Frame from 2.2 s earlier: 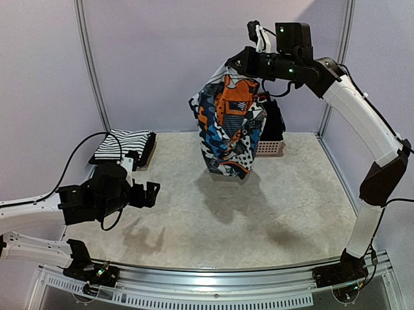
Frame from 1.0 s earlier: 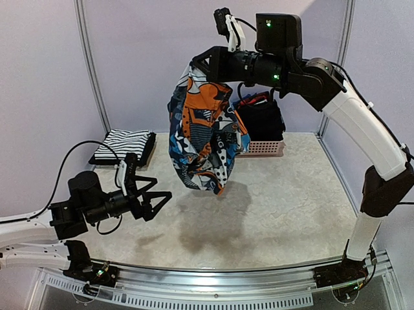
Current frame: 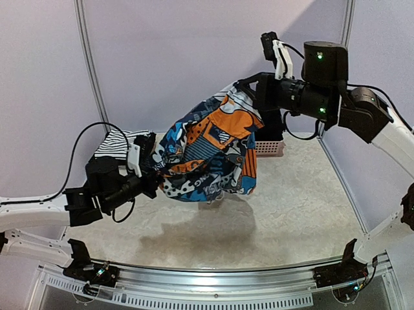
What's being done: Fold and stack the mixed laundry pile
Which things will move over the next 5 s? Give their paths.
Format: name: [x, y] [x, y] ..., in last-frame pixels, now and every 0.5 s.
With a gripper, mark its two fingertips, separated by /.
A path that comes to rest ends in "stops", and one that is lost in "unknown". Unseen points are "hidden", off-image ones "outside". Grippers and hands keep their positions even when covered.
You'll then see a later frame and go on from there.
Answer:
colorful patterned shorts: [210, 150] [192, 166] [171, 189] [175, 188] [179, 187] [185, 174] [202, 167] [229, 206] [234, 216] stops
robot's left gripper: [168, 166]/[168, 166] [122, 111]/[122, 111] [167, 111]/[167, 111] [153, 112]/[153, 112] [153, 119]/[153, 119] [150, 117]/[150, 117] [210, 148]/[216, 152] [243, 199]/[264, 224] [196, 196]/[215, 215] [157, 202]/[174, 208] [156, 201]/[170, 204]
robot's right gripper: [239, 84]/[240, 84] [227, 111]/[227, 111] [245, 174]/[246, 173] [221, 172]/[241, 166] [209, 197]/[225, 186] [211, 158]/[212, 158] [250, 146]/[265, 139] [283, 164]/[306, 163] [262, 203]/[282, 202] [238, 253]/[258, 244] [220, 268]/[237, 259]

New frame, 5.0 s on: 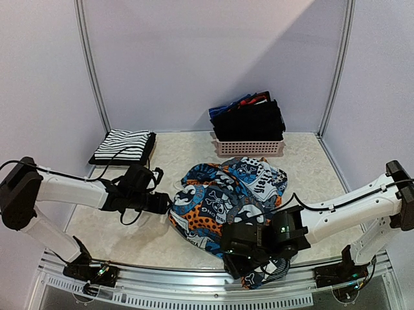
colorful patterned shorts: [232, 214] [232, 215] [233, 216] [233, 216] [232, 216] [227, 209] [218, 200] [203, 180] [205, 154] [209, 175] [212, 195]
robot's left gripper: [157, 201]/[171, 204] [158, 203]/[174, 206] [161, 208]/[175, 210] [166, 219]/[177, 222] [173, 219]/[173, 219] [163, 204]/[164, 204] [148, 175]/[148, 175] [132, 137]/[133, 137] [127, 107]/[127, 107] [128, 72]/[128, 72] [140, 145]/[149, 139]
robot's right gripper: [226, 270]/[242, 261] [278, 266]/[294, 260] [264, 277]/[279, 269] [266, 282]/[279, 273] [277, 275]/[279, 273] [277, 257]/[277, 256] [275, 218]/[275, 218] [275, 172]/[276, 172] [299, 119]/[299, 119] [335, 45]/[335, 45] [264, 117]/[268, 116]

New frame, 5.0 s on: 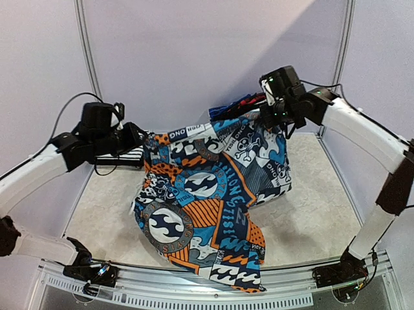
colorful patterned shorts: [212, 195] [214, 200] [215, 206] [217, 211] [215, 214] [215, 214] [215, 214] [215, 214] [217, 211] [219, 210] [221, 211]
robot's left gripper: [141, 138]/[147, 134] [132, 158]/[152, 151] [138, 189]/[157, 190] [137, 212]/[152, 213] [132, 220]/[146, 221] [133, 221]/[141, 222] [131, 222]/[141, 223] [131, 221]/[141, 222] [131, 219]/[140, 220] [129, 220]/[140, 221] [134, 227]/[147, 229]
robot's right gripper: [268, 113]/[270, 113] [240, 138]/[264, 130] [240, 198]/[264, 189] [238, 267]/[254, 247] [238, 278]/[248, 264] [253, 258]/[257, 254] [268, 254]/[288, 243] [261, 254]/[271, 248] [275, 233]/[275, 233] [287, 214]/[307, 204] [253, 230]/[277, 214]

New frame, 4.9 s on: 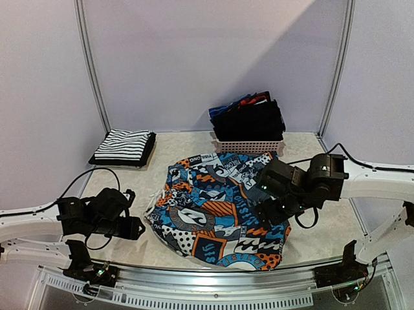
colorful patterned shorts: [221, 211] [222, 211] [222, 211] [223, 206] [222, 202] [221, 210] [220, 211] [221, 209] [222, 207] [222, 205] [225, 203]
robot's left gripper: [132, 227]/[145, 230] [139, 224]/[151, 225] [140, 220]/[153, 220] [155, 220]/[157, 220] [145, 205]/[146, 205] [137, 215]/[144, 215] [130, 223]/[143, 223] [138, 219]/[145, 219] [144, 217]/[151, 217] [148, 213]/[148, 213] [147, 205]/[148, 205]
robot's right gripper: [258, 218]/[283, 204] [243, 271]/[256, 256] [252, 274]/[264, 261] [262, 265]/[263, 265] [276, 250]/[286, 241] [254, 269]/[269, 253] [243, 279]/[258, 263] [258, 267]/[258, 267] [262, 263]/[262, 263] [271, 260]/[272, 260] [279, 214]/[280, 214]

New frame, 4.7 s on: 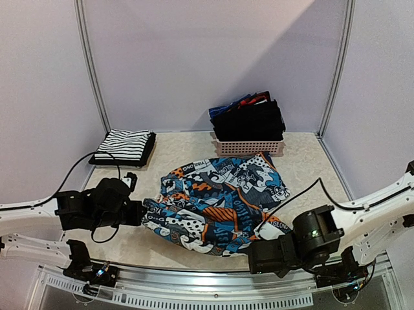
colorful patterned shorts: [221, 205] [226, 202] [233, 195] [228, 190] [225, 190] [219, 187] [221, 188] stops
robot's left gripper: [145, 211]/[146, 211] [154, 198]/[154, 198] [160, 173]/[160, 173] [154, 177]/[155, 177] [156, 178]/[157, 178] [128, 168]/[149, 169] [135, 174]/[157, 176] [161, 181]/[170, 183] [163, 187]/[171, 189] [150, 181]/[168, 184] [134, 211]/[152, 211]
robot's right gripper: [276, 254]/[276, 254] [289, 195]/[290, 194] [289, 164]/[290, 164] [266, 149]/[267, 149] [261, 155]/[261, 155] [258, 147]/[277, 140] [258, 138]/[279, 133] [231, 167]/[240, 165] [236, 193]/[245, 192] [245, 201]/[255, 199] [235, 195]/[247, 191]

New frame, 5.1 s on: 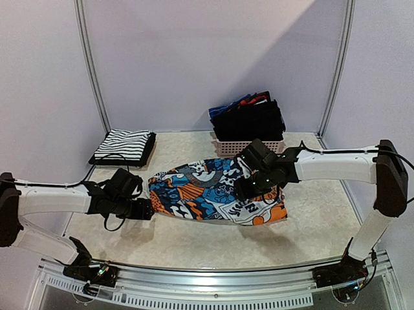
colorful patterned shorts: [221, 191] [221, 191] [220, 192] [216, 193] [215, 194] [217, 194] [216, 195] [209, 199] stops
robot's left gripper: [136, 211]/[154, 212] [151, 208]/[161, 207] [156, 206]/[157, 206] [142, 208]/[142, 208] [144, 204]/[144, 204] [145, 188]/[146, 188] [164, 175]/[164, 175] [142, 195]/[150, 198] [107, 209]/[130, 203] [128, 204]/[143, 197] [137, 199]/[147, 194]
robot's right gripper: [234, 195]/[247, 191] [233, 199]/[245, 195] [218, 198]/[228, 196] [207, 209]/[215, 207] [199, 202]/[206, 199] [198, 202]/[198, 202] [186, 204]/[187, 204] [194, 206]/[194, 206] [196, 198]/[196, 198] [201, 202]/[202, 202] [205, 203]/[205, 202]

